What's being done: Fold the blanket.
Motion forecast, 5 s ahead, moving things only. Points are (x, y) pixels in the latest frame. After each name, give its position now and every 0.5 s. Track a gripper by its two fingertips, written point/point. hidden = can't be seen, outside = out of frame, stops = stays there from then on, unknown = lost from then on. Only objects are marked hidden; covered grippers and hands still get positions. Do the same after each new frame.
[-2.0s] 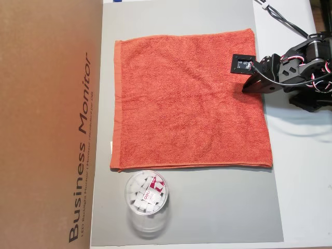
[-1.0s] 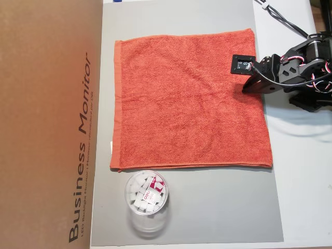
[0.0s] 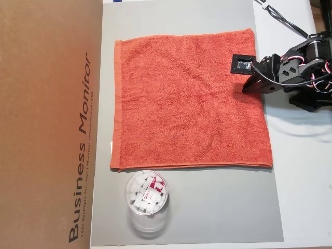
gripper: (243, 90)/(243, 90) (243, 90)/(243, 90) (242, 89)/(242, 89) (240, 84)/(240, 83) (241, 77)/(241, 77) (244, 85)/(244, 84) (248, 100)/(248, 99) (259, 114)/(259, 114) (276, 134)/(275, 134) (285, 143)/(283, 143) (288, 147)/(267, 144)

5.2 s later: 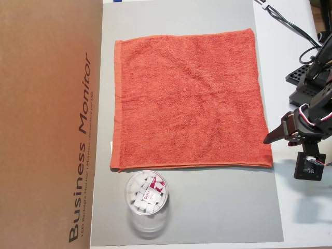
orange towel: (189, 101) (189, 101) (189, 101) (189, 101) (189, 101) (189, 101) (189, 102) (189, 102) (192, 104) (195, 106) (195, 106)
gripper: (287, 146)/(267, 145) (289, 161)/(269, 161) (287, 167)/(268, 167) (279, 163)/(259, 162) (281, 158)/(261, 152) (278, 159)/(259, 153) (276, 162)/(257, 157) (271, 167)/(256, 162) (271, 168)/(261, 165) (266, 165)/(265, 165) (263, 166)/(262, 165)

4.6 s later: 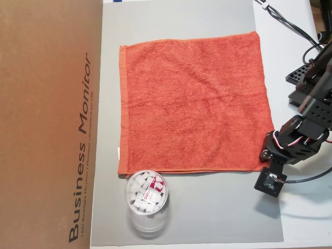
orange towel: (195, 106) (195, 106) (191, 104) (188, 102) (185, 99) (182, 94) (177, 92) (174, 89) (171, 84) (169, 80) (167, 78)
gripper: (264, 164)/(263, 164) (263, 167)/(262, 167) (266, 171)/(265, 170) (254, 141)/(253, 140) (232, 113)/(231, 113) (217, 87)/(216, 86) (197, 71)/(197, 70) (176, 48)/(176, 47) (158, 28)/(158, 27) (144, 18)/(144, 17) (134, 16)/(134, 15)

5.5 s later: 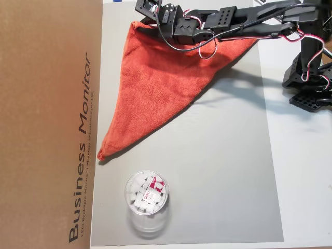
gripper: (136, 26)/(136, 25) (138, 31)/(139, 31) (136, 30)/(138, 26) (132, 32)/(135, 24) (140, 29)/(143, 21) (157, 12)/(161, 6) (180, 2)/outside outside outside (234, 4)/(242, 10) (245, 27)/(254, 35)

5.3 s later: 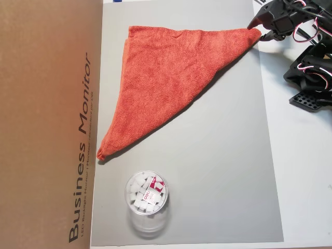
gripper: (248, 29)/(257, 38) (248, 28)/(257, 36) (246, 32)/(255, 40) (244, 33)/(253, 42) (246, 38)/(252, 43) (247, 40)/(249, 41) (247, 39)/(248, 40) (241, 34)/(242, 34) (237, 27)/(237, 28) (226, 17)/(226, 17) (216, 7)/(216, 8)

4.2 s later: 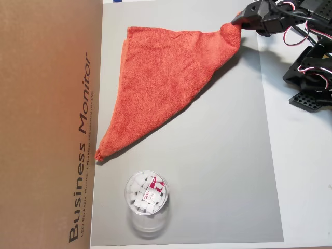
orange towel: (162, 77) (162, 76) (160, 74) (158, 73) (152, 74) (150, 78) (147, 81) (144, 85) (143, 89) (141, 93) (140, 96)
gripper: (232, 23)/(233, 24) (221, 14)/(222, 15) (215, 6)/(215, 7) outside outside (168, 3)/(169, 2) (149, 10)/(149, 10) (132, 26)/(132, 26) (118, 60)/(118, 59) (113, 93)/(113, 92) (105, 117)/(105, 116)

